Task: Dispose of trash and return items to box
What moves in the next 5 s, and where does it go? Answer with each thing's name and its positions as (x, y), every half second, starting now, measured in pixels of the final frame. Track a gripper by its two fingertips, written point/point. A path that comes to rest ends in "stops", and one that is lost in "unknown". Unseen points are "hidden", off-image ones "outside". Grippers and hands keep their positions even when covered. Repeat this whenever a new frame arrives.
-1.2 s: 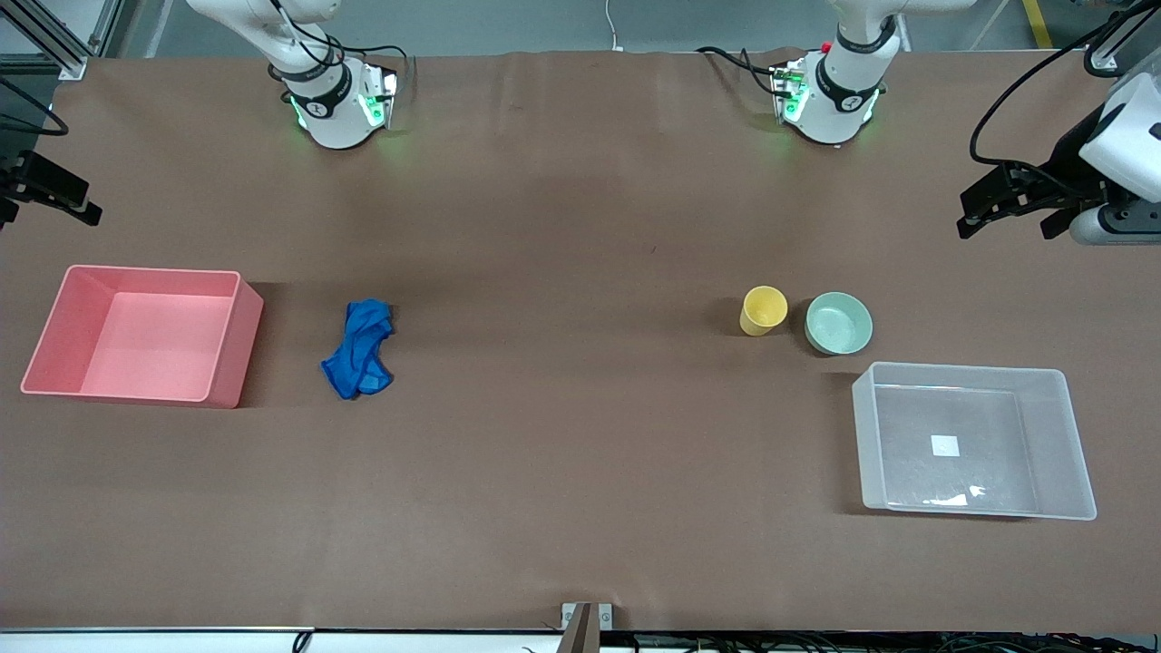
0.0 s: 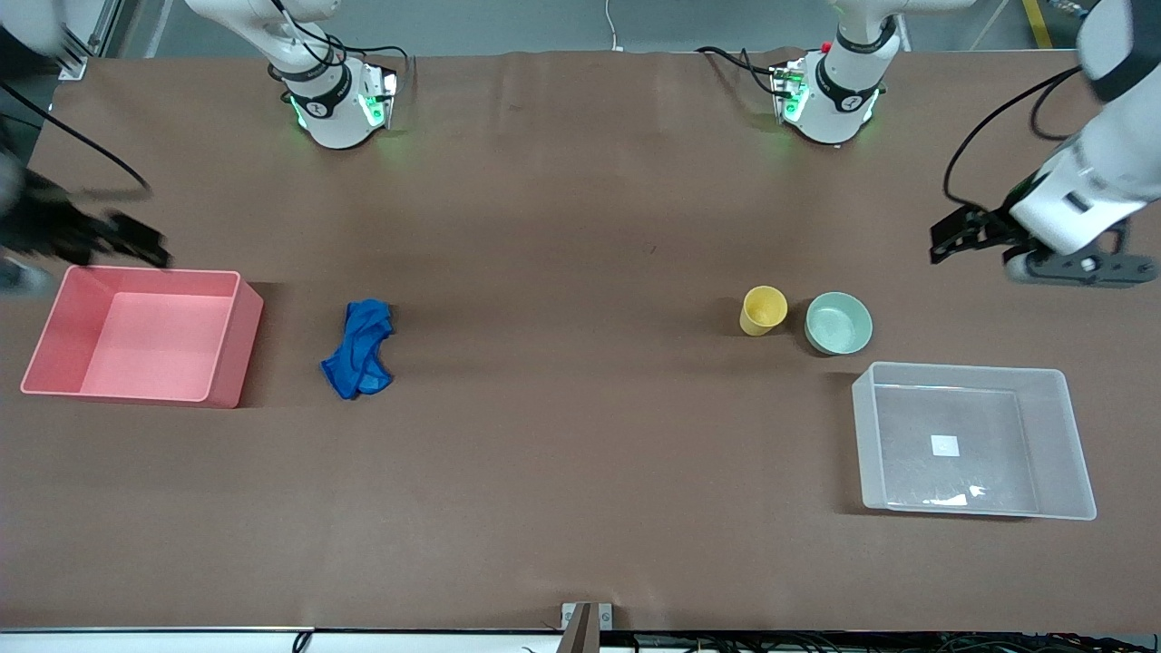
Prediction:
blue cloth: (359, 350) (359, 350) (361, 350) (362, 350) (331, 346) (167, 338) (118, 341) (157, 334) (182, 336) stops
green bowl: (838, 323) (838, 323) (838, 323) (838, 323) (850, 333) (894, 345) (937, 398) (940, 434) (929, 446) stops
robot's left gripper: (935, 258)/(1002, 262) (883, 293)/(937, 294) (856, 321)/(904, 320) (849, 332)/(880, 330) (872, 339)/(874, 339) (926, 335)/(928, 335) (973, 403)/(975, 403) (972, 438)/(973, 438) (955, 451)/(961, 451) (978, 437)/(1027, 439) (922, 323)/(982, 330)
robot's right gripper: (94, 263)/(165, 263) (273, 350)/(325, 347) (321, 351)/(363, 349) (353, 347)/(361, 347) (334, 345)/(340, 345) (146, 335)/(153, 335) (81, 342)/(88, 342) (142, 332)/(148, 331) (137, 336)/(165, 334) (58, 320)/(118, 324) (15, 240)/(86, 248)

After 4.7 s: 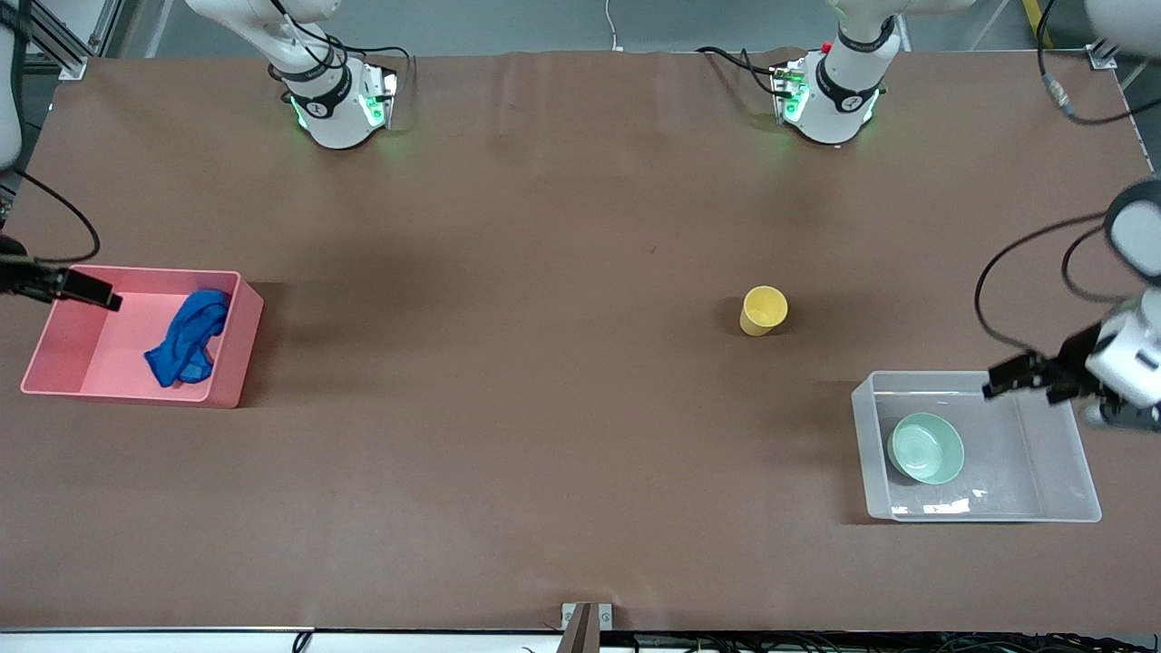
yellow cup: (764, 310) (764, 310) (764, 310) (764, 310) (775, 312) (840, 342) (937, 412) (943, 436) stops
robot's left gripper: (987, 395)/(1046, 400) (863, 300)/(920, 308) (778, 296)/(826, 306) (759, 316)/(790, 323) (778, 322)/(779, 322) (856, 342)/(858, 342) (968, 428)/(970, 428) (954, 439)/(958, 439) (960, 456)/(996, 456) (963, 379)/(1031, 384) (989, 257)/(1067, 256)
robot's right gripper: (51, 296)/(113, 304) outside/(68, 225) stops

